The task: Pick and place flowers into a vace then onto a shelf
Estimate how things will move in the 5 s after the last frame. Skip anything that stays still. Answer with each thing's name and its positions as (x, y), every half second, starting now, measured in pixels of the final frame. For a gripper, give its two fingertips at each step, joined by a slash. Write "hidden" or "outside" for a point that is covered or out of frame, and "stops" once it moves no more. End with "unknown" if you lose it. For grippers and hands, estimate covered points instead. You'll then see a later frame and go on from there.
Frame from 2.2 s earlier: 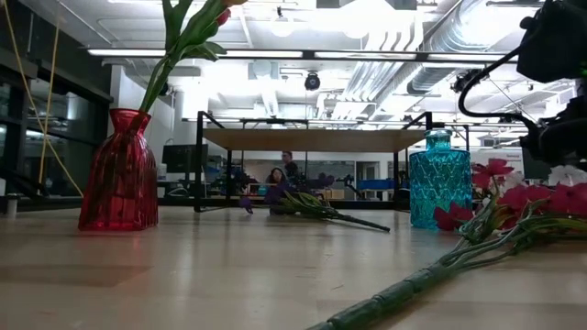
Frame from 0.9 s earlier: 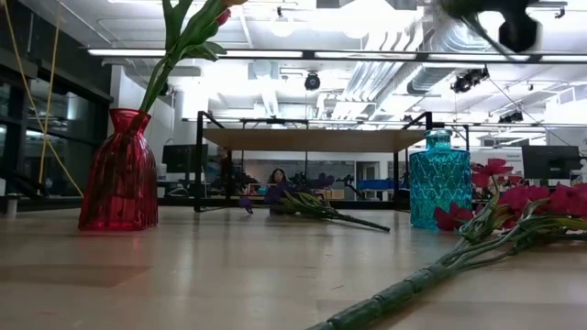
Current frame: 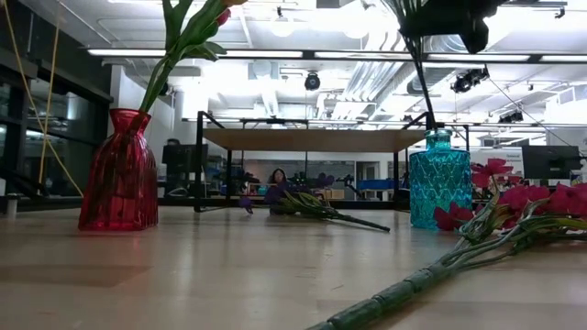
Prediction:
white flower bunch: (405, 20) (405, 32) (405, 35) (406, 73) (405, 77) stops
right gripper: (400, 29)/(404, 34) (400, 35)/(404, 40) (402, 36)/(406, 42) (448, 41)/(440, 69) (477, 15)/(467, 46) (495, 0)/(483, 32) outside outside outside outside outside

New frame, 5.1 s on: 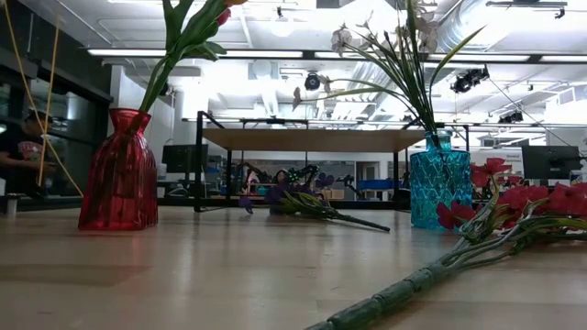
pink flower bunch: (491, 238) (491, 238) (491, 238) (491, 238) (484, 238) (468, 237) (459, 237) (459, 237) (459, 237) (518, 243) (576, 222)
left gripper: outside outside (478, 73)/(536, 36) (456, 180)/(504, 161) (442, 241)/(486, 234) (439, 234)/(487, 227) (390, 232)/(432, 229) (370, 249)/(407, 254) (372, 261)/(407, 271) (460, 276)/(482, 278) (537, 108)/(570, 94)

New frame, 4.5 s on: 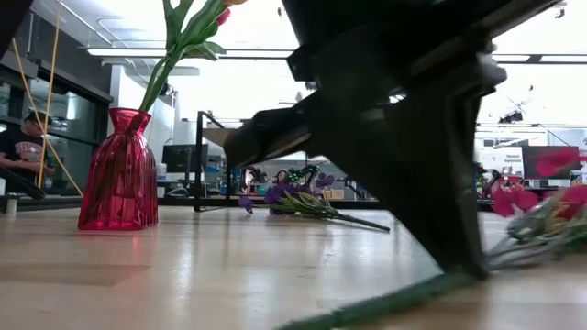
pink flower bunch: (518, 243) (576, 222) (577, 222) (578, 222) (578, 222) (578, 222) (578, 222) hidden hidden hidden hidden
left gripper: (460, 276)/(482, 278) (537, 108)/(570, 94) (509, 131)/(578, 111) (481, 153)/(585, 128) (520, 228)/(585, 209) (557, 285)/(585, 271) (580, 310)/(585, 299) (585, 305)/(585, 296) (585, 278)/(585, 269) (585, 184)/(585, 175) outside

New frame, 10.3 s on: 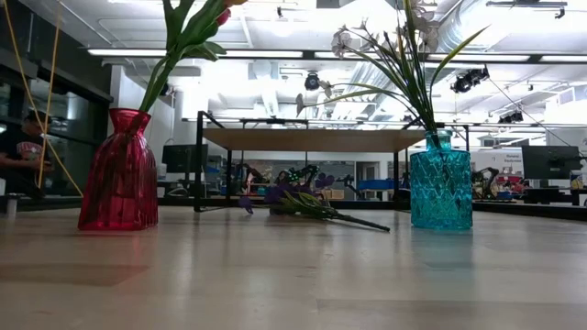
pink flower bunch: hidden (487, 2) (478, 4) (484, 5) (499, 7) (479, 9) (474, 15) (465, 27) (459, 39) (459, 51) (462, 64)
right gripper: outside outside (465, 0)/(469, 0) (473, 1)/(477, 2) (483, 4)/(486, 9) (469, 3)/(472, 8) (460, 14)/(464, 20) (447, 26)/(451, 32) (440, 38)/(443, 45) (448, 42)/(448, 51) (463, 41)/(457, 55)

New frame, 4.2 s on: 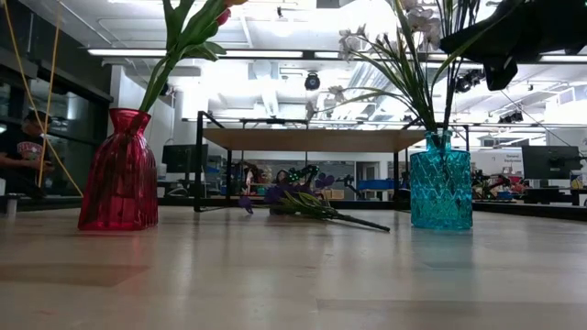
pink flower bunch: (458, 44) (460, 56) (463, 68) (466, 81) stops
left gripper: outside outside outside outside outside outside outside outside outside (502, 58)/(537, 37) (485, 172)/(532, 165)
right gripper: (438, 42)/(442, 49) (454, 42)/(452, 53) (470, 41)/(461, 57) (485, 40)/(471, 61) (531, 20)/(515, 44) (567, 5)/(550, 29) outside outside outside outside outside

